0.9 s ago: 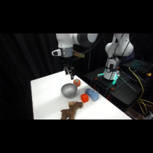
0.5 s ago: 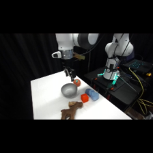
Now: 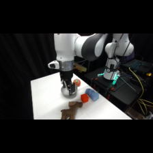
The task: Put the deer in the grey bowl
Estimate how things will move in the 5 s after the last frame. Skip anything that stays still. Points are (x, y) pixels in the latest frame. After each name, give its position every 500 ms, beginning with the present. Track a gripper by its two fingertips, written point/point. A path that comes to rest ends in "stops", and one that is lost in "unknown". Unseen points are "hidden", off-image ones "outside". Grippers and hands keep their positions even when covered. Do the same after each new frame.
brown plush deer: (71, 111) (71, 111) (71, 111) (71, 111) (70, 110) (69, 104) (67, 94) (65, 83) (69, 80) (71, 84) (71, 87)
gripper: (65, 88)/(71, 95) (62, 100)/(68, 109) (66, 105)/(71, 114) (68, 106)/(72, 114) (69, 110)/(70, 111) (69, 103)/(70, 104) (65, 89)/(66, 90) (64, 82)/(64, 83) (70, 79)/(70, 80) (72, 83)/(72, 84) (69, 82)/(71, 86)

